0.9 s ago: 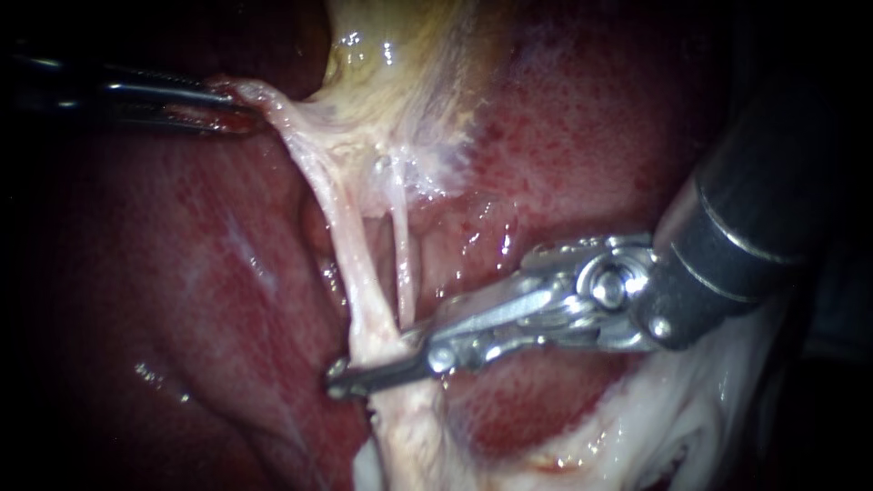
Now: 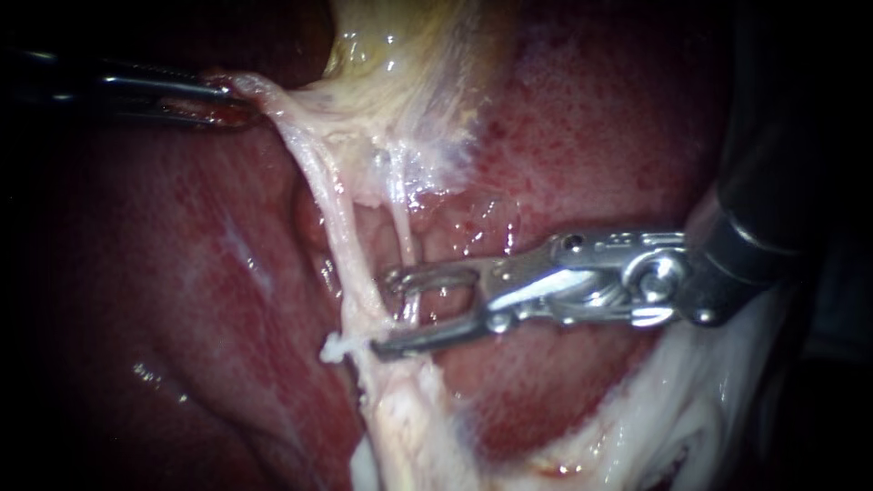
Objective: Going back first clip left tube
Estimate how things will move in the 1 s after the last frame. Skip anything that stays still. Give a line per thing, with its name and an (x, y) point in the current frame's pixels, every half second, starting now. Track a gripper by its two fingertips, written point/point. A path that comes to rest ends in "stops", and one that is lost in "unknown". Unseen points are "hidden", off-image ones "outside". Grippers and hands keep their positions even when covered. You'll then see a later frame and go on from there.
white surgical clip: (359, 341) (360, 342) (374, 351)
left gripper: (255, 95)/(261, 117) (255, 95)/(261, 117) (283, 121)/(287, 143)
right gripper: (387, 280)/(374, 351) (483, 252)/(482, 337) (531, 237)/(531, 326)

